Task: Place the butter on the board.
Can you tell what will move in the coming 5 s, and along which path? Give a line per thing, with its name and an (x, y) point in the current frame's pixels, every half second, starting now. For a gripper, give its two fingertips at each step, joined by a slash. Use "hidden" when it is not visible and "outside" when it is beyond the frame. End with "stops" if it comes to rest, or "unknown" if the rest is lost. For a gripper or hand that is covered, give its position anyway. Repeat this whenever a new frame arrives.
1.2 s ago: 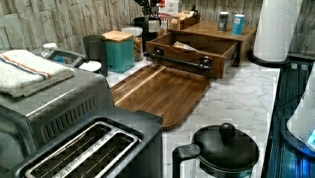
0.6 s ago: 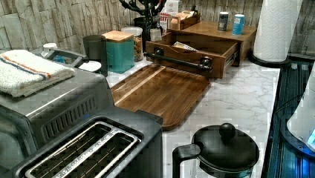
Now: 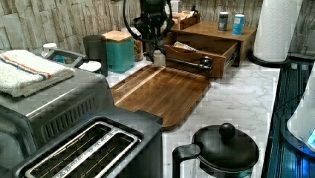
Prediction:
pale butter packet: (159, 57) (169, 86) (163, 98) (160, 104) stops
black robot gripper: (153, 61)/(165, 56) (161, 89)/(174, 82) (155, 100)/(168, 93) (151, 105)/(166, 100) (148, 107)/(165, 104) (144, 105)/(167, 103) (139, 102)/(169, 100) stops

